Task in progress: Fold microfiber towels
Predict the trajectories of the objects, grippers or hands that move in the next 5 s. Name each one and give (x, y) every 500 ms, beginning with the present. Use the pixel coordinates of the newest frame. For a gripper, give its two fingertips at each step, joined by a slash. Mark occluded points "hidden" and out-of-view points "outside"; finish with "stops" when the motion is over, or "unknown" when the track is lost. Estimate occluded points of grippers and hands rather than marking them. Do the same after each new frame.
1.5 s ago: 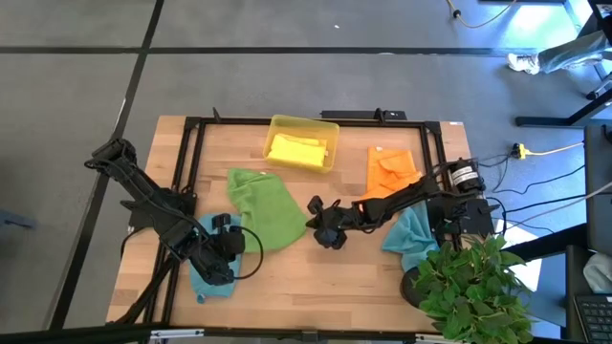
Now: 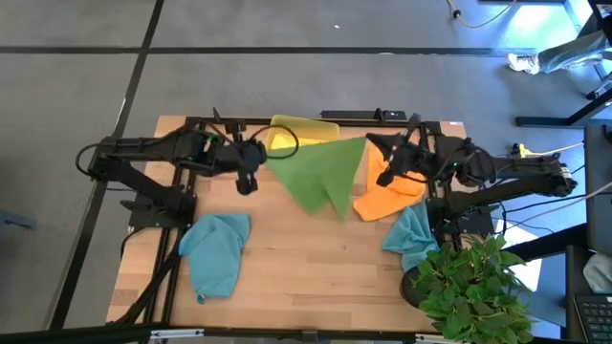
green microfiber towel: (318, 170) (313, 174) (307, 177) (303, 186) (302, 202) (300, 218) (295, 218) (288, 206) (280, 195) (277, 216) (274, 232)
robot's left gripper: (259, 151)/(259, 151) (253, 117)/(253, 117) (260, 133)/(260, 133) (259, 202)/(259, 202) (262, 264)/(262, 264) (264, 238)/(264, 238) (235, 135)/(235, 135) (236, 145)/(236, 145) (264, 197)/(264, 197) (267, 301)/(267, 301) (263, 299)/(263, 299)
robot's right gripper: (367, 134)/(367, 134) (374, 109)/(374, 109) (368, 122)/(368, 122) (350, 185)/(350, 185) (350, 243)/(350, 243) (344, 216)/(344, 216) (354, 127)/(354, 127) (354, 128)/(354, 128) (332, 171)/(331, 164) (316, 204)/(312, 194) (299, 219)/(295, 210)

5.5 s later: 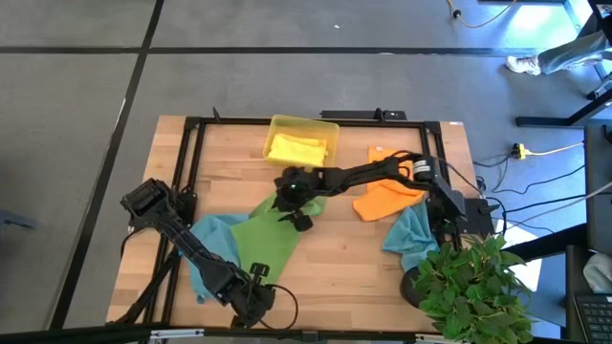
green microfiber towel: (274, 232) (274, 232) (281, 234) (287, 235) (291, 228) (312, 213) stops
robot's left gripper: (263, 302)/(263, 302) (263, 302)/(263, 302) (264, 302)/(264, 302) (264, 295)/(264, 295) (268, 279)/(268, 279) (278, 255)/(278, 255) (278, 256)/(278, 256) stops
robot's right gripper: (278, 222)/(272, 210) (276, 219)/(272, 207) (279, 219)/(279, 219) (294, 231)/(294, 231) (310, 212)/(310, 212) (339, 232)/(339, 232) (338, 195)/(339, 189) (333, 230)/(329, 218) (321, 232)/(316, 222) (322, 222)/(317, 213) (317, 214)/(314, 204)

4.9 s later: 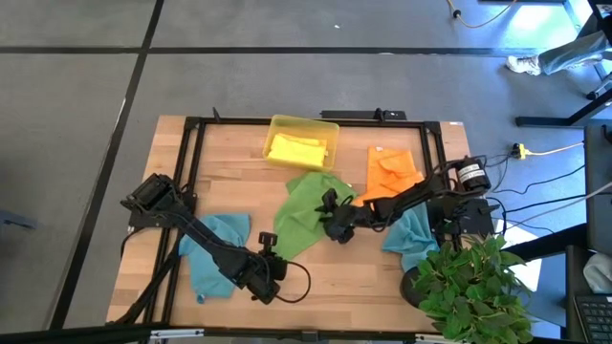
green microfiber towel: (312, 211) (311, 210) (310, 210) (308, 210) (301, 210) (299, 211) (299, 213) (298, 213) (298, 214) (299, 217) (300, 220)
robot's left gripper: (279, 260)/(279, 260) (279, 260)/(279, 260) (279, 260)/(279, 260) (279, 260)/(279, 260) (278, 262)/(278, 262) (282, 256)/(282, 260) (264, 267)/(265, 277) (263, 269)/(266, 278) (272, 269)/(275, 278) (274, 267)/(276, 275) (275, 271)/(275, 273)
robot's right gripper: (319, 219)/(315, 210) (318, 224)/(314, 214) (313, 219)/(311, 212) (315, 216)/(312, 209) (306, 219)/(303, 212) (309, 215)/(309, 214) (310, 215)/(309, 215) (310, 217)/(309, 217) (309, 218)/(309, 217) (310, 222)/(308, 218) (309, 229)/(306, 223)

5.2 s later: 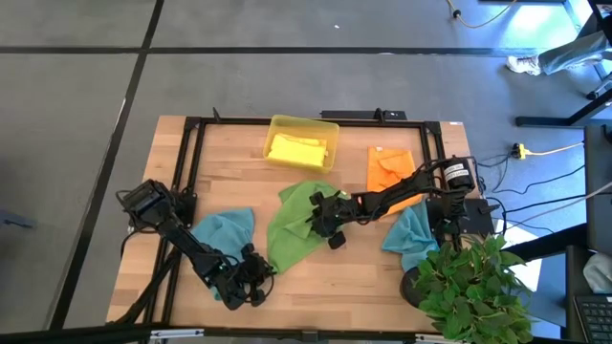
green microfiber towel: (300, 221) (300, 221) (300, 222) (300, 222) (302, 197) (305, 171) (307, 146) (305, 177) (303, 205) (305, 220) (307, 223)
robot's left gripper: (275, 273)/(275, 273) (274, 275)/(274, 275) (274, 275)/(274, 275) (274, 275)/(274, 276) (267, 264)/(267, 264) (268, 214)/(268, 214) (265, 137)/(265, 137) (263, 171)/(263, 171) (260, 241)/(260, 241) (267, 277)/(267, 277) (268, 241)/(268, 241)
robot's right gripper: (309, 229)/(306, 223) (309, 238)/(305, 232) (309, 240)/(303, 229) (306, 229)/(305, 227) (307, 210)/(307, 210) (328, 167)/(328, 167) (350, 116)/(350, 116) (343, 143)/(343, 143) (345, 219)/(345, 219) (356, 240)/(356, 240) (349, 207)/(349, 207)

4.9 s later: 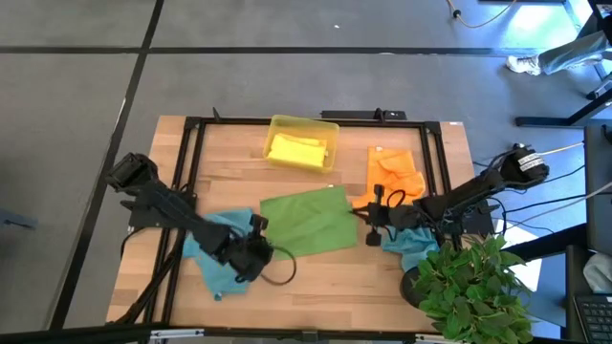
robot's left gripper: (269, 245)/(269, 245) (265, 230)/(265, 230) (266, 216)/(266, 218) (266, 207)/(266, 213) (264, 213)/(264, 215) (266, 206)/(266, 206) (265, 200)/(265, 201) (263, 190)/(264, 195) (279, 227)/(280, 234) (227, 241)/(228, 247) (265, 240)/(265, 245)
robot's right gripper: (349, 211)/(349, 211) (344, 201)/(344, 201) (338, 199)/(338, 199) (339, 194)/(339, 194) (339, 194)/(339, 194) (340, 193)/(340, 193) (343, 189)/(344, 187) (341, 188)/(345, 180) (339, 217)/(339, 208) stops

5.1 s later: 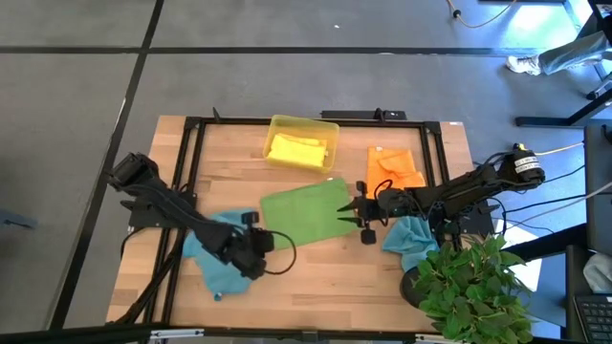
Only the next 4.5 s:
robot's left gripper: (268, 238)/(268, 243) (280, 244)/(280, 254) (274, 242)/(273, 253) (274, 241)/(273, 250) (281, 240)/(281, 240) (300, 235)/(300, 235) (300, 239)/(300, 239) (300, 243)/(300, 243) stops
robot's right gripper: (338, 220)/(337, 213) (338, 220)/(337, 213) (337, 220)/(336, 213) (331, 235)/(329, 228) (326, 243)/(323, 232) (308, 247)/(306, 229) (299, 242)/(299, 226) (301, 251)/(299, 238) (299, 251)/(297, 239) (297, 246)/(295, 236)

